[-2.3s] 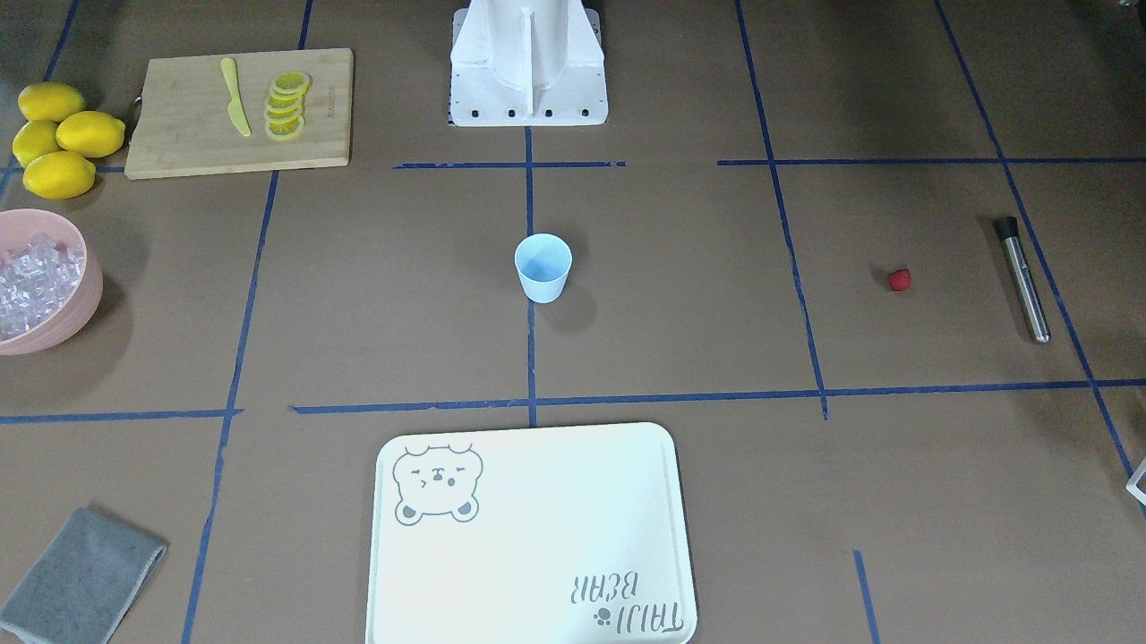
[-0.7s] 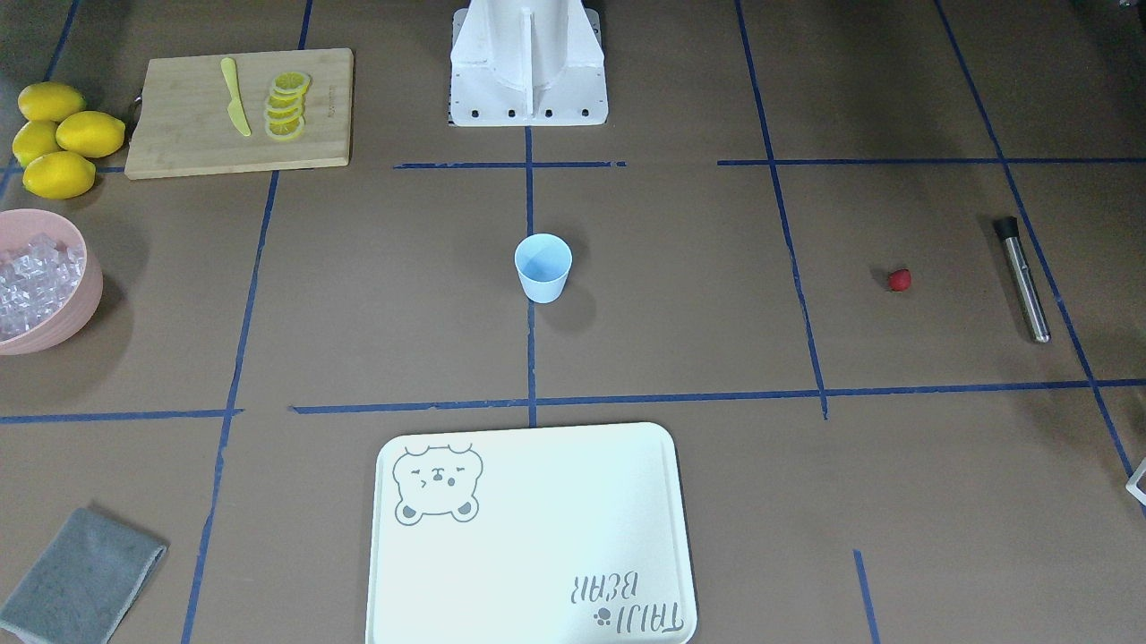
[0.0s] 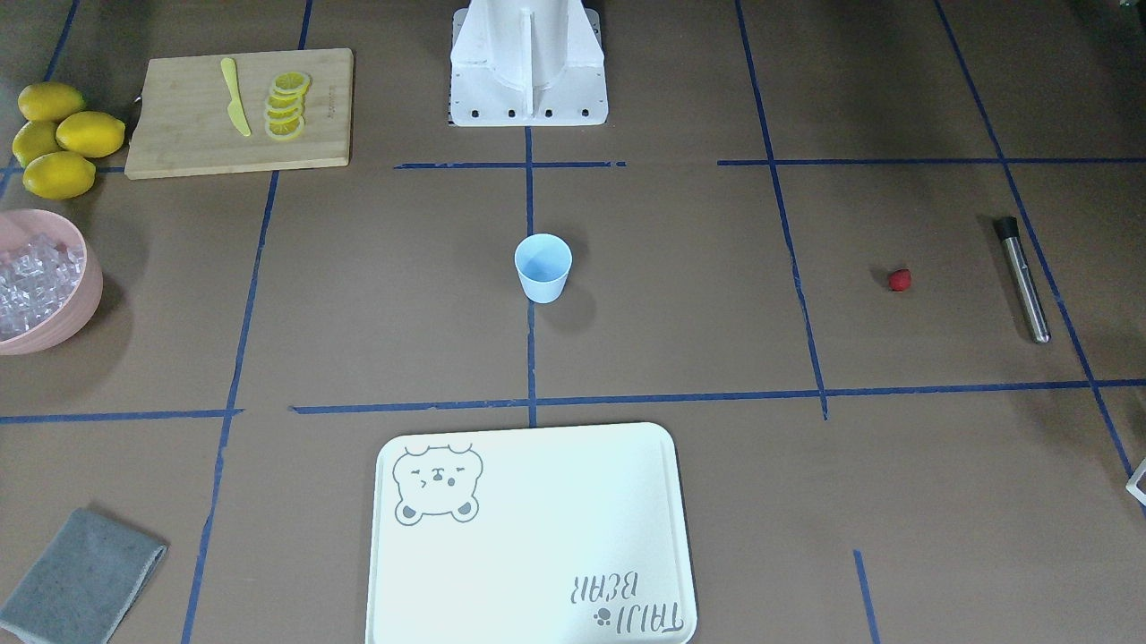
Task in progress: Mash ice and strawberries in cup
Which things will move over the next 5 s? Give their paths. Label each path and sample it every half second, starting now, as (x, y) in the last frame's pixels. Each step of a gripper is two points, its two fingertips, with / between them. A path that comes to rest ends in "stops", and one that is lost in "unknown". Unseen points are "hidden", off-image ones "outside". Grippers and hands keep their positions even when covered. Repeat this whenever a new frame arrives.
robot's right gripper: outside outside outside (5, 278)/outside (5, 279)/outside (6, 280)/outside (16, 279)/outside (17, 279)/outside (13, 280)/outside outside outside

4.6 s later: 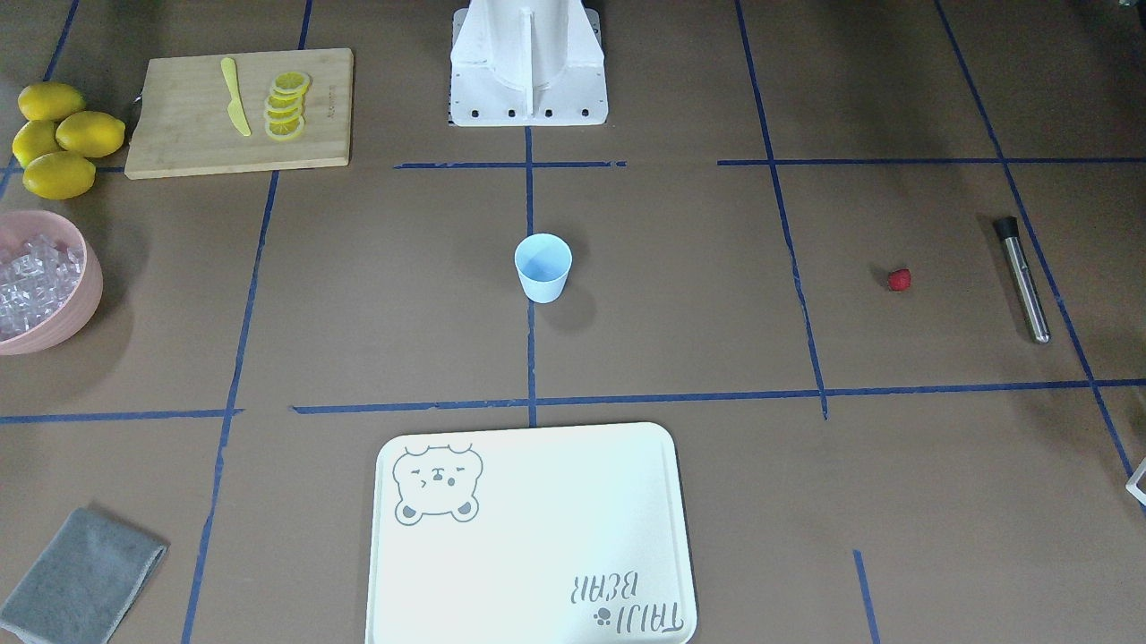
clear ice cube: hidden hidden hidden (303, 207) (488, 208) (510, 220) (532, 232) hidden hidden hidden hidden
robot's right gripper: outside outside (62, 219)/(41, 224) (335, 201)/(317, 204) (501, 208)/(484, 210) (548, 229)/(532, 230) (550, 237)/(535, 237) (550, 237)/(534, 238) (563, 235)/(520, 237) (568, 227)/(509, 230) (445, 189)/(367, 196)

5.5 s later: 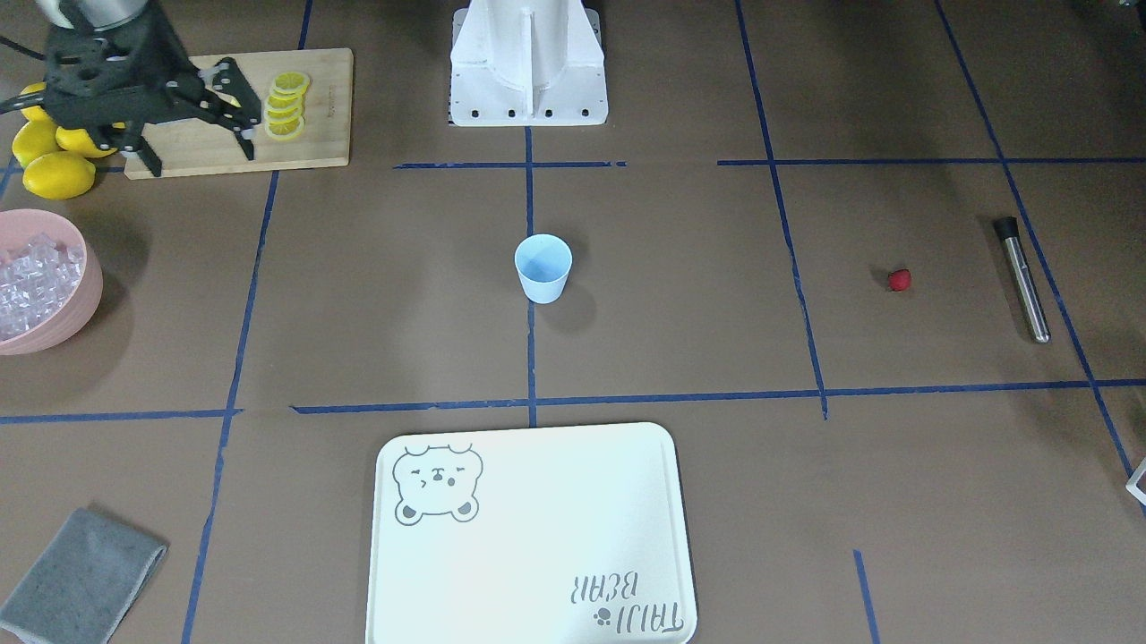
robot's right gripper: (241, 158)/(156, 173) (81, 184)/outside (44, 227)/outside (40, 248)/outside (42, 258)/outside (40, 267)/outside (41, 265)/outside (50, 262)/(9, 273) stops

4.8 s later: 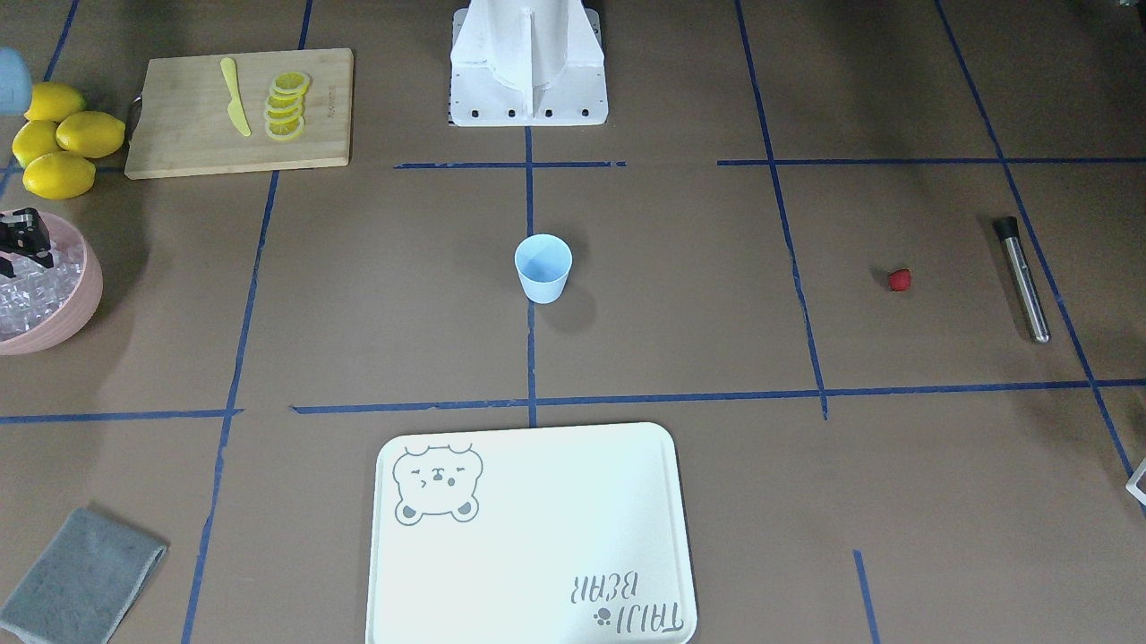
clear ice cube: (27, 267) (16, 245) (10, 224) (166, 221) (322, 218) (465, 222) (551, 244) (547, 250) (544, 263) (541, 274) (541, 274)
robot's right gripper: (51, 263)/(15, 272) (42, 264)/(23, 269) (23, 218)/(3, 223) (68, 213)/(45, 220) (289, 209)/(267, 213) (502, 225)/(483, 227) (562, 243)/(544, 244) (557, 247)/(540, 248) (556, 247)/(534, 249) (572, 244)/(517, 248) (502, 230)/(429, 234)

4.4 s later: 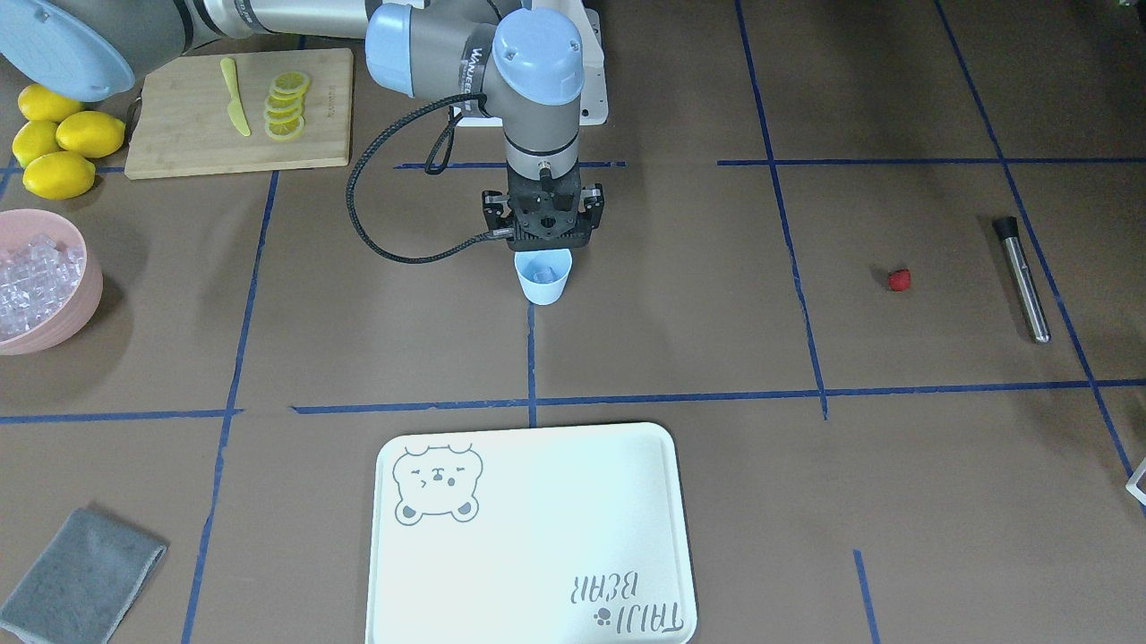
robot's right gripper: (569, 244)/(520, 248) (543, 237)/(472, 241) (361, 211)/(282, 219) (190, 218)/(105, 229) (78, 238)/outside (29, 247)/outside (30, 267)/outside (37, 277)/outside (40, 289)/outside stops

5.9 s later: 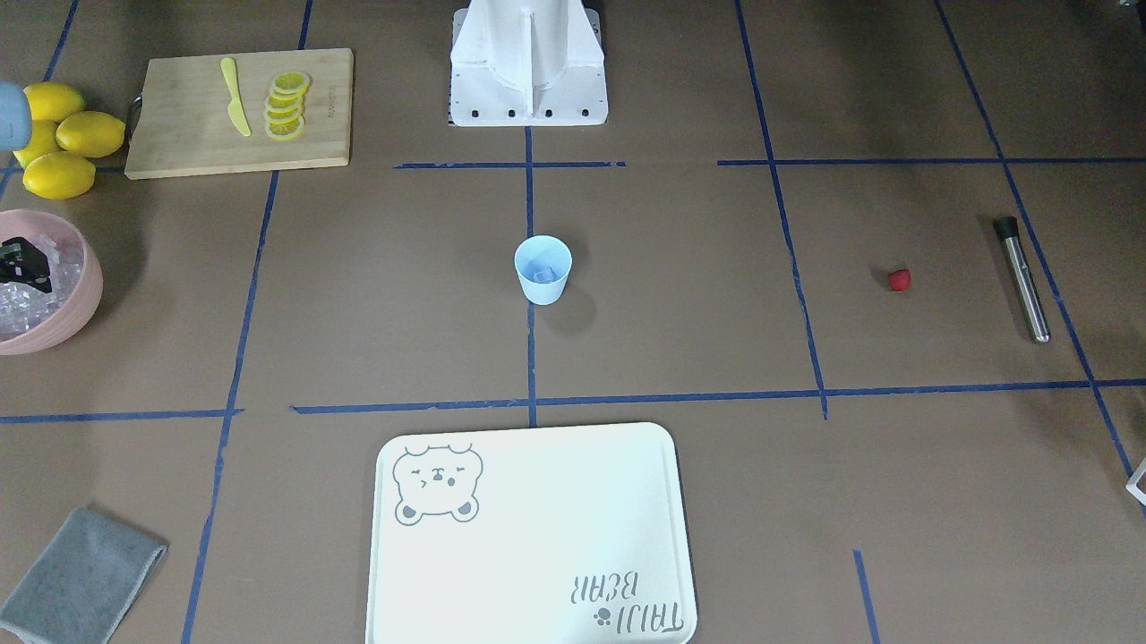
clear ice cube: (14, 295) (14, 295) (14, 295) (12, 296) (8, 297) (5, 298) (49, 279) (118, 250) (199, 224) (361, 226) (523, 229)
robot's right gripper: (47, 288)/outside (49, 288)/(2, 302) (43, 291)/(6, 302) (35, 293)/outside (30, 294)/outside (24, 292)/outside (14, 277)/outside (7, 241)/outside (239, 214)/(220, 218) (473, 212)/(457, 212) (548, 226)/(533, 226)

